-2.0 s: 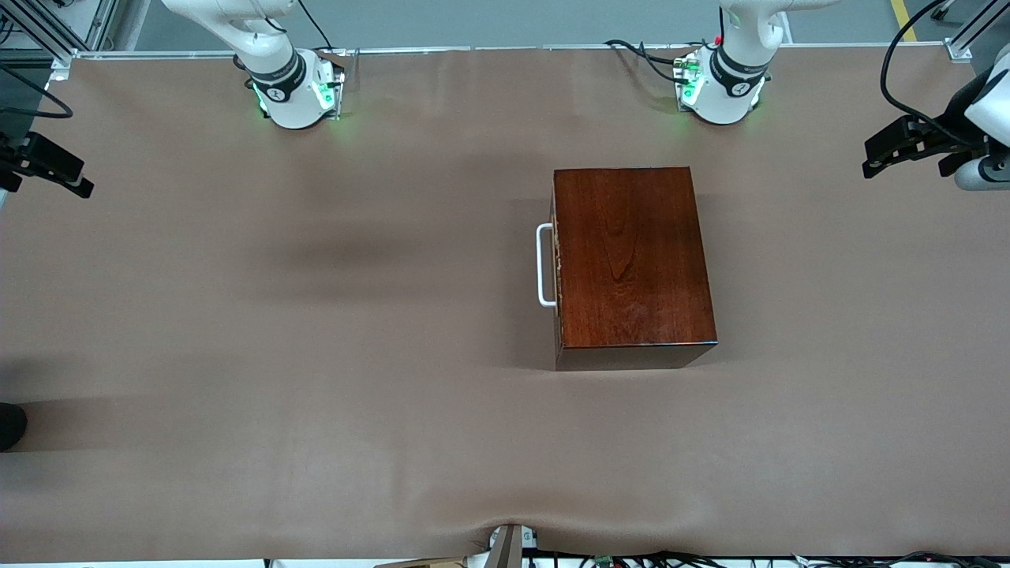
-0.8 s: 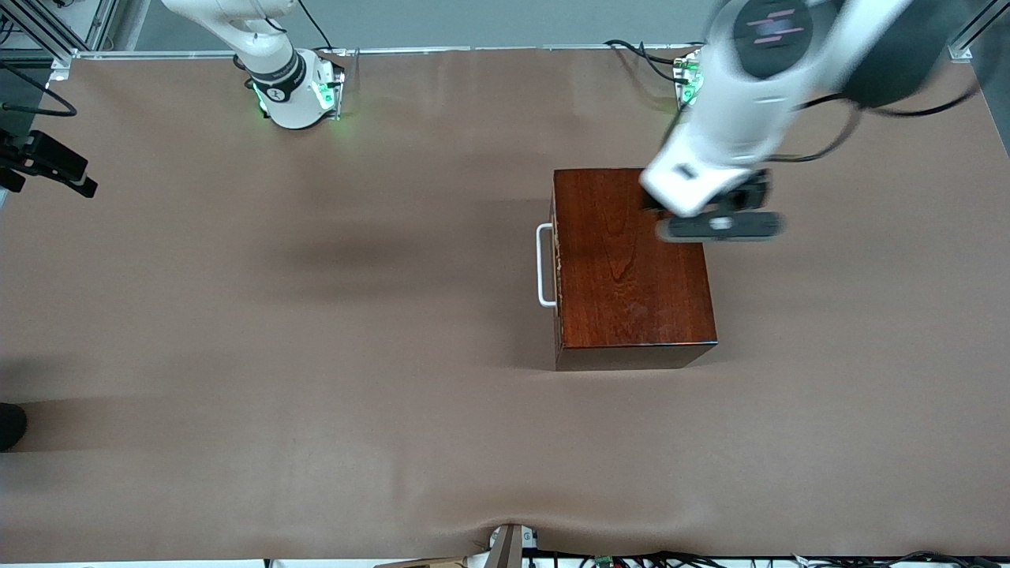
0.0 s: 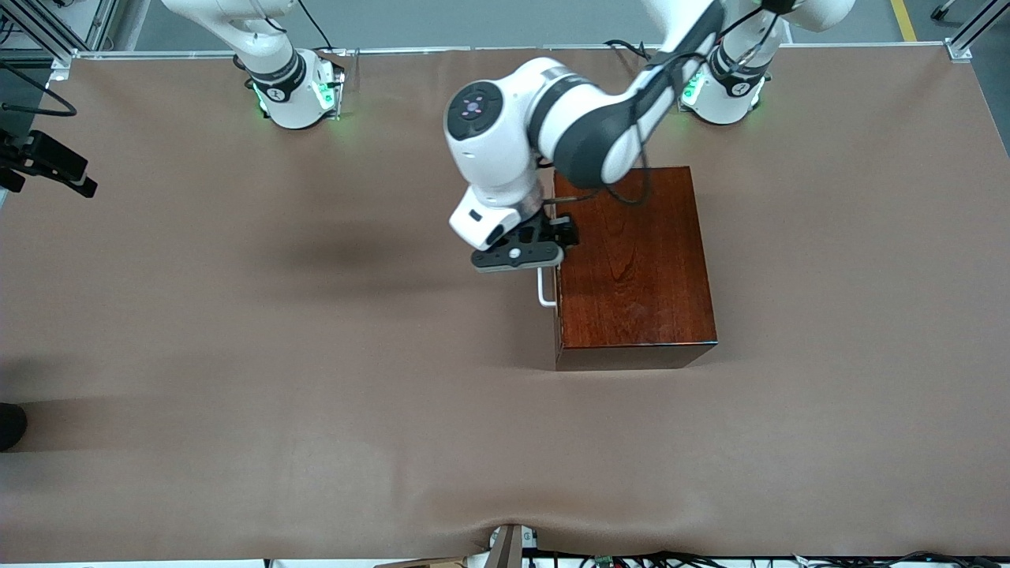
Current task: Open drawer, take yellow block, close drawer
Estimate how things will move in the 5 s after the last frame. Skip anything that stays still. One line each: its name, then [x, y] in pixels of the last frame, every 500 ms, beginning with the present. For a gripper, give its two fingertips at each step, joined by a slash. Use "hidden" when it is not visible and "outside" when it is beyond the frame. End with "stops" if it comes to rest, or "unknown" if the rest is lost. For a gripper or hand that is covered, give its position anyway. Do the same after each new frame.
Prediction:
wooden drawer with white handle: [620, 268] [620, 268] [620, 268] [620, 268] [620, 268] [620, 268] [612, 268] [595, 268] [584, 268] [575, 268] [565, 268]
yellow block: hidden hidden hidden hidden hidden hidden hidden [555, 256] [548, 255] [539, 255] [530, 254]
robot's left gripper: [513, 258]/[563, 253] [483, 273]/[528, 259] [490, 274]/[533, 258] [495, 271]/[538, 261] [499, 269]/[541, 262] [502, 271]/[543, 265] [492, 275]/[534, 268] [471, 275]/[514, 269] [454, 275]/[498, 269] [440, 275]/[485, 269] [437, 272]/[482, 267]
robot's right gripper: [24, 186]/[92, 191] [24, 186]/[92, 191] [24, 186]/[92, 191] [24, 186]/[92, 191] [24, 186]/[92, 191] [24, 186]/[91, 191] [24, 186]/[91, 191] [24, 186]/[91, 191] [24, 186]/[92, 191] [27, 189]/[94, 193] [40, 200]/[105, 205]

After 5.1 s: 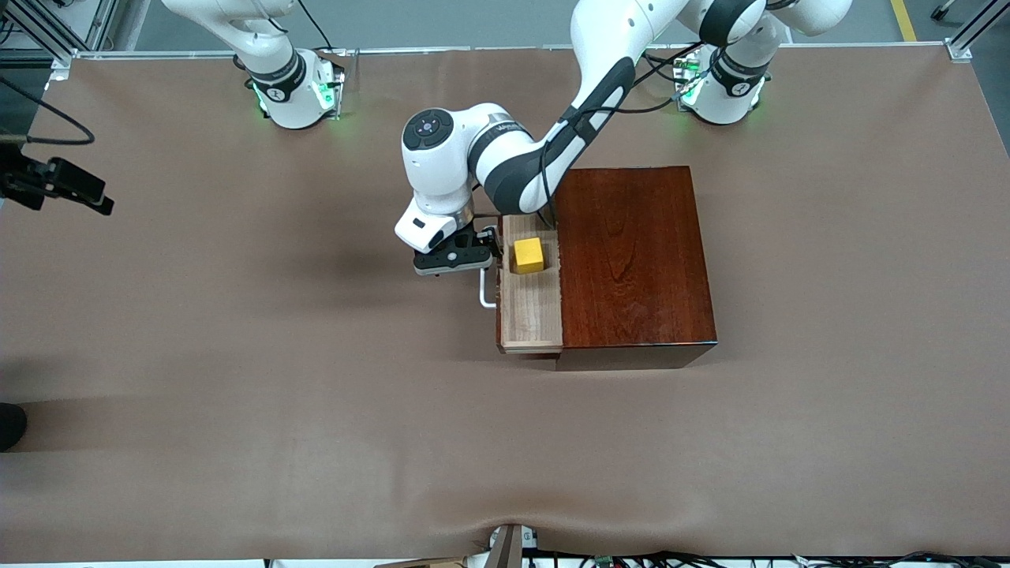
robot's left gripper: [437, 272]/[482, 267] [420, 268]/[465, 263] [424, 285]/[472, 278] [517, 301]/[573, 284] [677, 292]/[740, 274] [804, 277]/[876, 269] [847, 244]/[917, 238] [850, 217]/[918, 215] [852, 198]/[919, 195] [856, 188]/[923, 185] [861, 187]/[929, 182]
robot's right gripper: [44, 204]/[108, 209] [48, 227]/[111, 232] [47, 240]/[111, 245] [83, 248]/[145, 252] [148, 237]/[203, 252] [191, 221]/[234, 243] [248, 200]/[284, 236] [282, 198]/[315, 235] [353, 183]/[381, 228] [422, 178]/[447, 223] [463, 199]/[483, 243]

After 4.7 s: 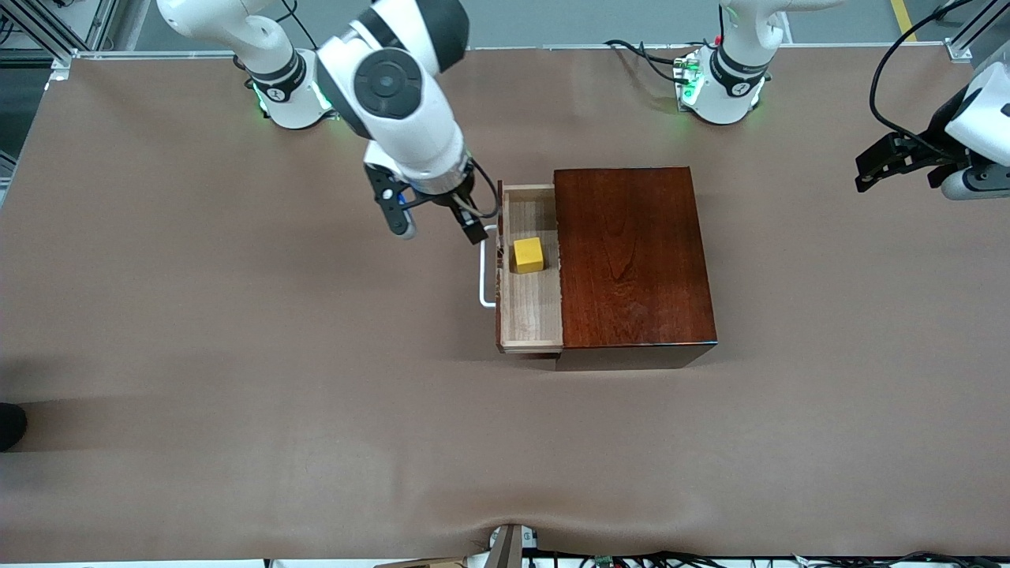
yellow block: [529, 254] [529, 254] [529, 254] [529, 254] [529, 254] [528, 254] [527, 252] [526, 251] [515, 257] [495, 263] [446, 264]
robot's right gripper: [456, 188]/[477, 233] [478, 212]/[494, 256] [507, 222]/[519, 266] [517, 222]/[532, 263] [523, 227]/[537, 267] [523, 229]/[537, 266] [527, 239]/[535, 262] [529, 237]/[537, 261] [520, 239]/[527, 264] [504, 250]/[511, 276] [456, 244]/[469, 270]

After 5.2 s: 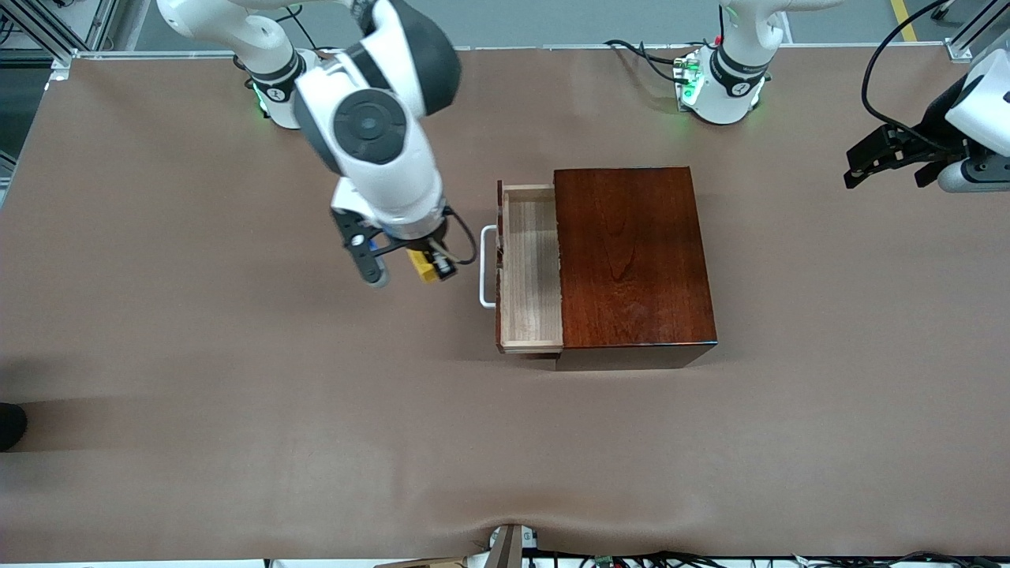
wooden drawer with white handle: [563, 268] [563, 268] [563, 268] [563, 268] [563, 268] [563, 268] [563, 268] [563, 268] [564, 268] [575, 268] [587, 268]
yellow block: [426, 263] [374, 281] [329, 292] [277, 285] [250, 296] [228, 310] [248, 319] [253, 319] stops
robot's left gripper: [849, 184]/[914, 182] [836, 185]/[901, 184] [783, 195]/[847, 189] [702, 208]/[762, 198] [595, 221]/[651, 204] [504, 233]/[552, 211] [439, 250]/[476, 222] [429, 263]/[459, 233] [448, 283]/[473, 251] [450, 287]/[475, 254] [474, 294]/[495, 258]
robot's right gripper: [430, 243]/[445, 269] [372, 258]/[391, 282] [318, 275]/[341, 296] [261, 273]/[286, 288] [232, 280]/[257, 290] [215, 300]/[239, 306] [235, 310]/[259, 313] [241, 312]/[264, 315] [245, 312]/[267, 315] [241, 313]/[274, 316] [231, 312]/[272, 315]

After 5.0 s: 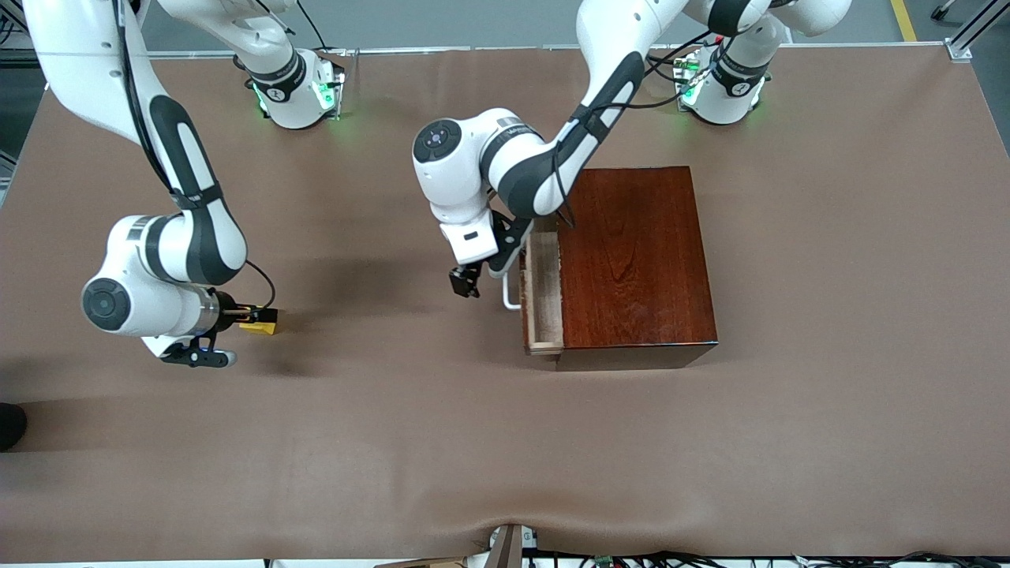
wooden drawer with white handle: [587, 268] [607, 268] [619, 268] stops
robot's left gripper: [475, 295]/[496, 259] [500, 299]/[519, 261] [514, 299]/[531, 259] [510, 296]/[529, 256] [561, 303]/[587, 258] [632, 307]/[666, 263] [697, 299]/[744, 262] [766, 274]/[826, 252] [814, 260]/[880, 246] [855, 214]/[924, 210] [852, 185]/[922, 185]
robot's right gripper: [231, 312]/[271, 315] [208, 304]/[253, 306] [168, 286]/[218, 288] [120, 265]/[174, 267] [65, 227]/[127, 227] [25, 198]/[89, 195] [35, 195]/[98, 192] stops

